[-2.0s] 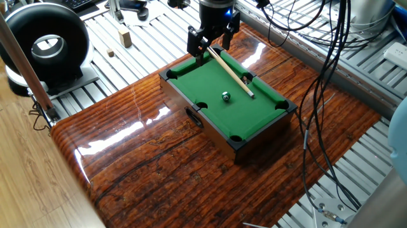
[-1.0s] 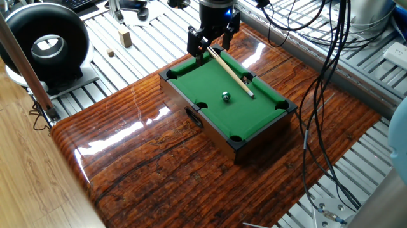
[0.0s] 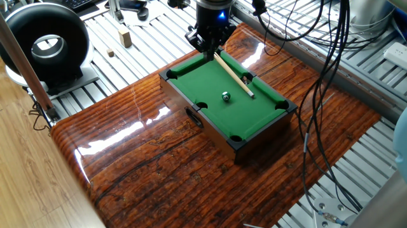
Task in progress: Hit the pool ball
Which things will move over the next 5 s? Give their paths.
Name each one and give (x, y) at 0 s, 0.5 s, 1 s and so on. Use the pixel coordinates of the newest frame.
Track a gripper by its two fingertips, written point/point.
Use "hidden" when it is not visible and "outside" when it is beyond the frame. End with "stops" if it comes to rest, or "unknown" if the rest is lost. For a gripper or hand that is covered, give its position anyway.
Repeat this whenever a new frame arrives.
gripper: (207, 59)/(208, 59) (208, 58)/(208, 58) (208, 57)/(208, 57) (208, 56)/(208, 56) (208, 58)/(208, 58) (208, 58)/(208, 58) (210, 60)/(210, 59) (210, 56)/(210, 56) (209, 55)/(209, 55) (210, 44)/(214, 41) (201, 39)/(215, 32)

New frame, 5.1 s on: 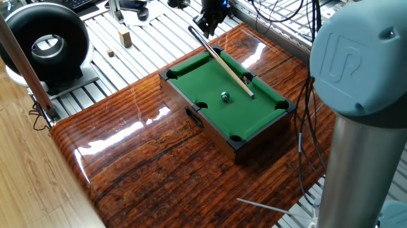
gripper: (201, 39)/(214, 32) (199, 45)/(212, 39) (201, 46)/(214, 42) (200, 45)/(210, 41) (200, 45)/(209, 42) (200, 46)/(209, 43) (200, 47)/(209, 44) (201, 47)/(208, 44) stops

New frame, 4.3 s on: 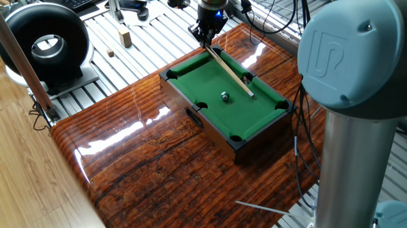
wooden pool cue with black handle: (221, 62) (222, 61) (222, 60) (223, 60) (223, 58) (215, 60) (204, 62) (194, 63) (203, 66) (212, 68) (212, 70)
gripper: (203, 46)/(205, 45) (203, 46)/(205, 46) (203, 46)/(205, 45) (201, 46)/(206, 44) (202, 46)/(206, 44) (199, 43)/(199, 43) (184, 45)/(184, 45) (170, 49)/(170, 49) (167, 52)/(167, 52) (183, 62)/(183, 62) (182, 67)/(182, 66)

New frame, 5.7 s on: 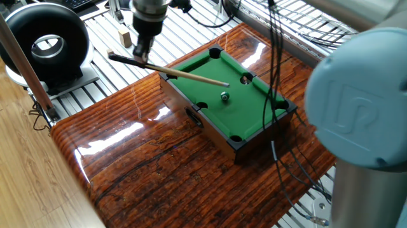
wooden pool cue with black handle: (169, 71) (159, 73) (153, 72) (152, 69) (156, 70) (158, 73) (158, 75) (154, 76) (153, 76) (158, 76) (160, 76)
gripper: (142, 65)/(142, 65) (132, 67)/(132, 67) (125, 64)/(126, 64) (127, 62)/(127, 62) (132, 64)/(132, 64) (133, 67)/(133, 66) (133, 69)/(134, 69) (126, 72)/(126, 72) (127, 73)/(127, 72) (132, 70)/(133, 70) (135, 69)/(135, 69)

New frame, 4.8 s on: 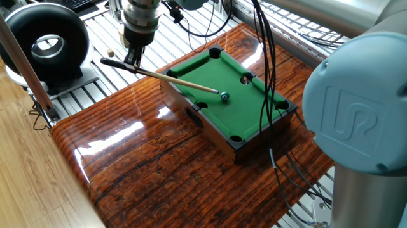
wooden pool cue with black handle: (160, 76) (160, 75) (165, 77) (170, 79) (166, 80) (172, 83) (176, 85) (179, 85) (181, 87) (183, 90) (187, 93)
green and white pool ball: (225, 96) (225, 96) (225, 96) (231, 99) (232, 100) (235, 101) (241, 103) (247, 104) (247, 104) (252, 105) (260, 106)
gripper: (134, 70)/(134, 70) (135, 69)/(135, 68) (139, 71)/(139, 71) (147, 73)/(147, 73) (140, 74)/(140, 73) (143, 77)/(143, 77) (156, 80)/(156, 80) (152, 80)/(152, 79) (152, 81)/(152, 81) (168, 87)/(168, 87) (157, 86)/(157, 86)

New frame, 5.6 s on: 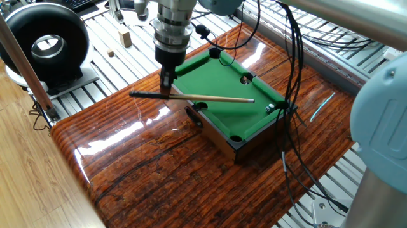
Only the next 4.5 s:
wooden pool cue with black handle: (191, 98) (197, 107) (199, 114) (200, 116) (205, 114) (216, 110) (207, 109) (199, 111) (196, 111) (200, 112)
gripper: (164, 95)/(164, 95) (170, 110)/(170, 110) (172, 117)/(172, 117) (174, 119)/(174, 119) (180, 119)/(180, 118) (189, 115)/(189, 114) (178, 114)/(178, 114) (171, 115)/(171, 115) (171, 115)/(171, 114) (176, 116)/(176, 116)

